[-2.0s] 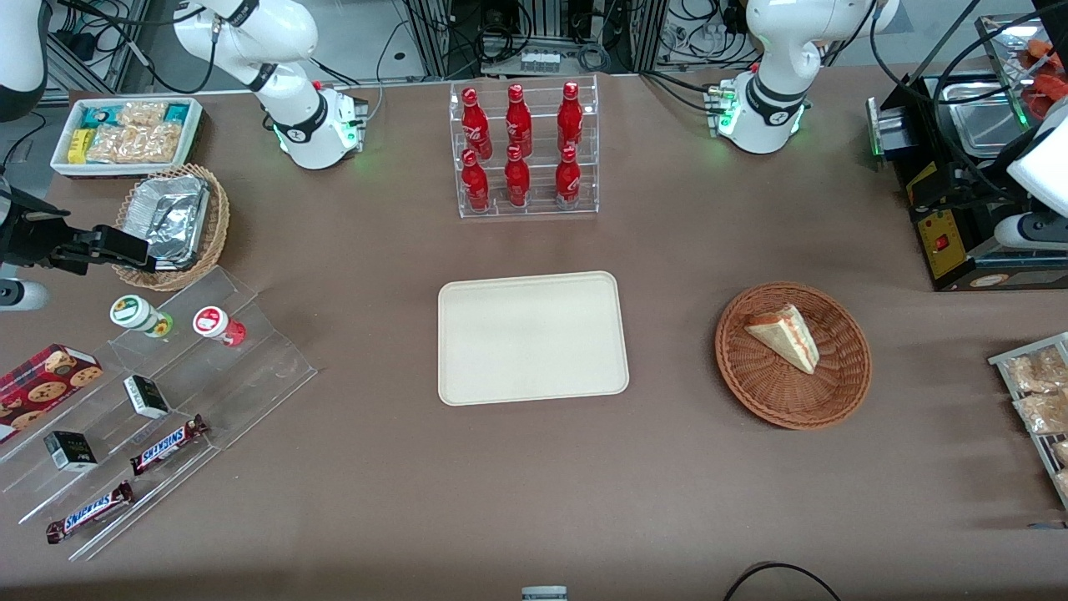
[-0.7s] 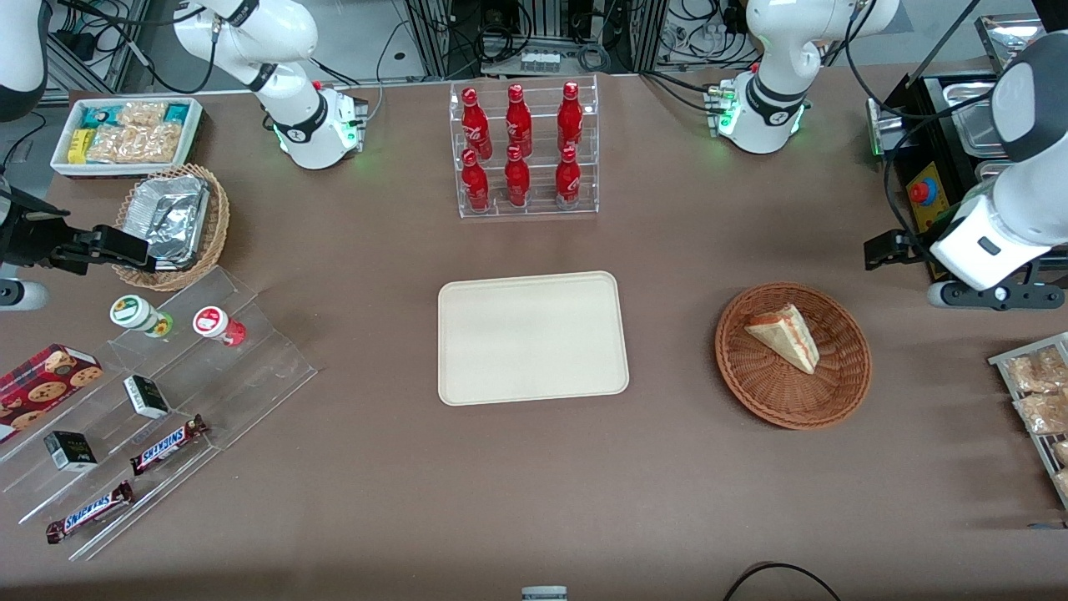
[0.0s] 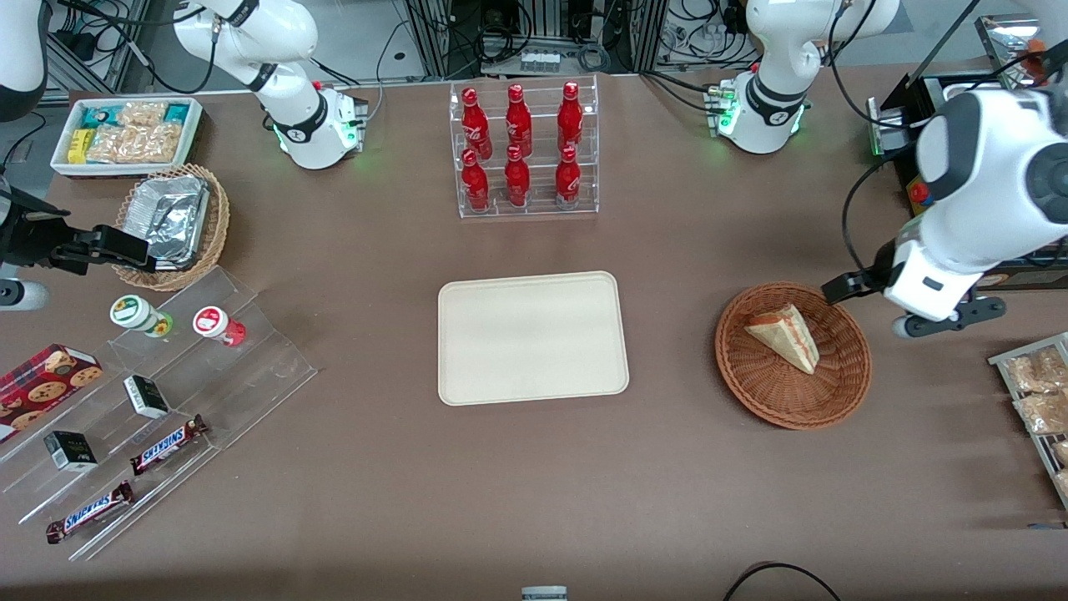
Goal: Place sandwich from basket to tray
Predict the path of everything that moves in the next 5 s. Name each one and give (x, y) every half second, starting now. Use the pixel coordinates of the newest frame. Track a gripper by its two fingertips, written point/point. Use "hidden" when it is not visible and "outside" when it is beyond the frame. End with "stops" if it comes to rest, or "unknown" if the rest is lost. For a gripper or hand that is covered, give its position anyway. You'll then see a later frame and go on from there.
gripper: (829, 300)/(882, 285) (794, 303)/(840, 281) (791, 314)/(831, 287) (788, 324)/(819, 292) (790, 331)/(818, 299) (785, 335)/(810, 303) (780, 336)/(805, 303) (776, 336)/(802, 303) (773, 336)/(796, 306) (775, 329)/(785, 316) (768, 318)/(776, 310)

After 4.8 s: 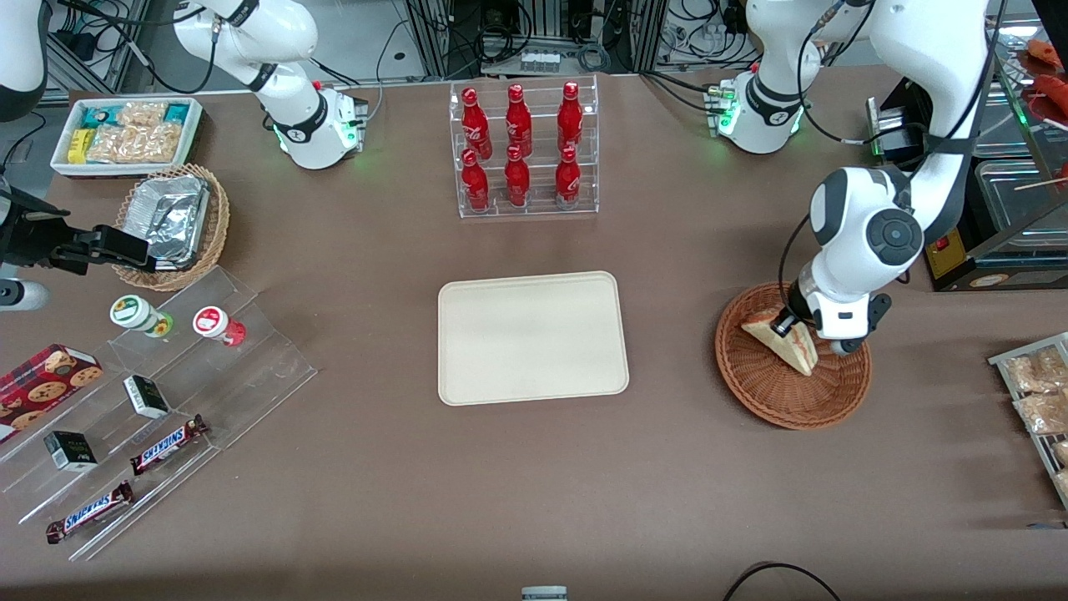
wrapped triangular sandwich: (783, 339) (742, 333) (698, 326) (624, 319) (558, 326) (543, 332) (527, 337) stops
gripper: (775, 327)/(782, 318) (754, 308)/(760, 303) (688, 296)/(695, 293) (614, 287)/(621, 285) (548, 296)/(555, 294) (520, 315)/(527, 313) (525, 312)/(532, 312) (527, 316)/(533, 315) (525, 318)/(532, 316) (510, 320)/(543, 314) (495, 309)/(542, 302)

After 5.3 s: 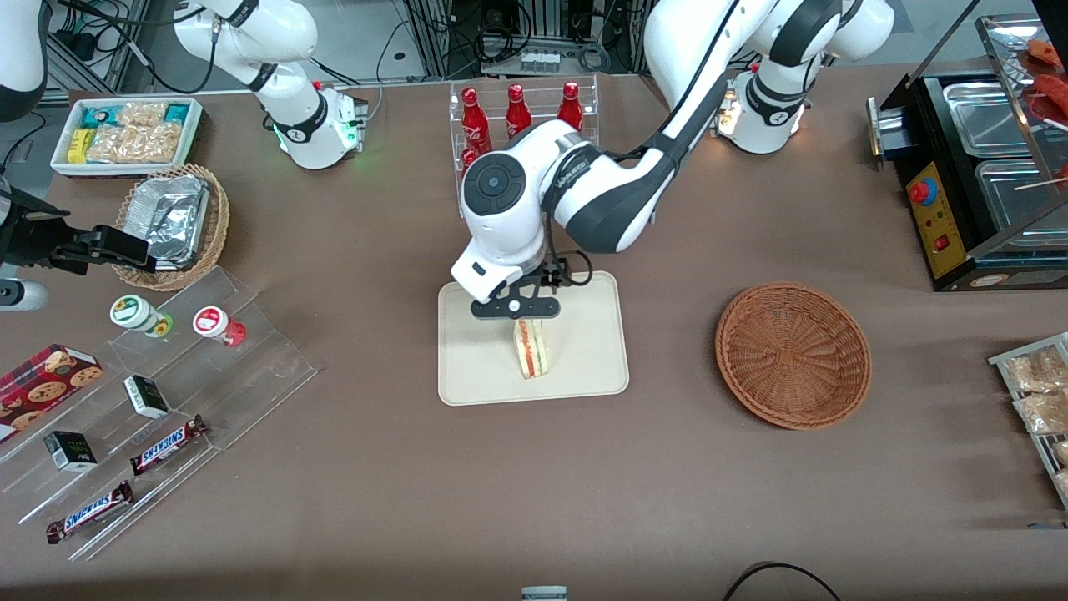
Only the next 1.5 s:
gripper: (501, 292)/(551, 290) (567, 303)/(622, 308) (668, 286)/(725, 300) (737, 245)/(799, 256)

